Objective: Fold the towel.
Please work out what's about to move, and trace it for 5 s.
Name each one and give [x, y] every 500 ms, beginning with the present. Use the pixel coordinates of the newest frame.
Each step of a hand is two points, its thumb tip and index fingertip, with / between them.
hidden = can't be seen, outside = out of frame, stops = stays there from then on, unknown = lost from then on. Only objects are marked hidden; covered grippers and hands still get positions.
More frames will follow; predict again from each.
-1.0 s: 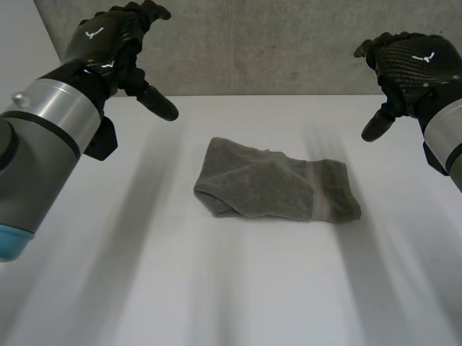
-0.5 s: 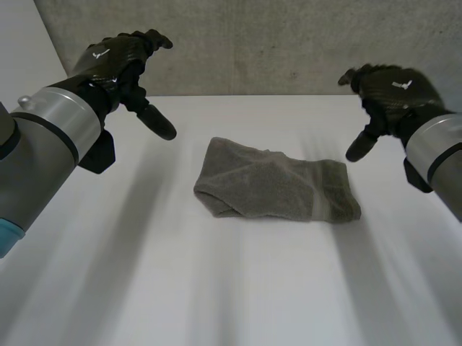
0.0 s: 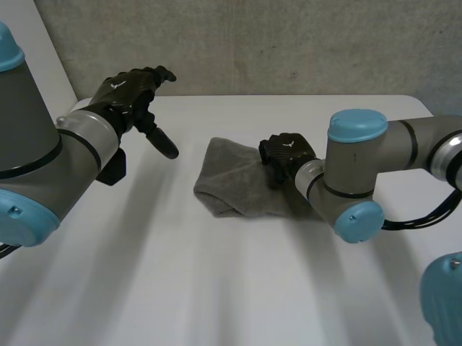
gray towel: [274, 184] [269, 203] [279, 235] [289, 266] [289, 266] [289, 266] [295, 216] [295, 159] [273, 207] stops
left robot hand: [175, 155]/[174, 79] [177, 189]/[187, 122] [202, 203]/[221, 152] [227, 217]/[255, 183] [222, 183]/[250, 129] [218, 186]/[248, 128] [211, 170]/[236, 127] [192, 138]/[207, 96] [170, 244]/[188, 200] [164, 247]/[183, 196] [158, 250]/[178, 192]
right robot hand: [273, 187]/[263, 160] [284, 239]/[268, 218] [314, 256]/[289, 225] [344, 272]/[310, 231] [338, 237]/[307, 191] [332, 246]/[303, 195] [337, 219]/[313, 170] [345, 147]/[329, 106] [336, 235]/[311, 197] [339, 224]/[315, 188] [342, 213]/[318, 179]

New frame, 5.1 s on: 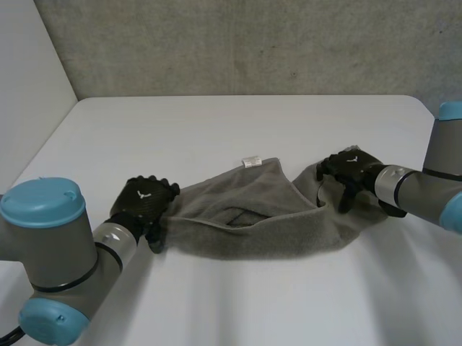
gray towel: [273, 210] [273, 212] [274, 213] [274, 214] [274, 215] [273, 213] [264, 155] [258, 141] [246, 131] [232, 105] [232, 175]
left robot hand: [157, 250]/[177, 191] [165, 256]/[186, 205] [163, 255]/[181, 207] [163, 255]/[182, 207] [164, 254]/[183, 206] [166, 244]/[183, 204] [146, 157]/[162, 110] [137, 119]/[153, 73] [131, 111]/[141, 74] [119, 127]/[130, 89] [129, 230]/[152, 192]
right robot hand: [342, 210]/[319, 177] [340, 218]/[318, 192] [352, 226]/[330, 199] [355, 242]/[327, 207] [347, 256]/[320, 226] [345, 241]/[325, 218] [388, 139]/[372, 113] [396, 100]/[378, 71] [365, 112]/[341, 77] [354, 130]/[332, 91] [337, 228]/[310, 195]

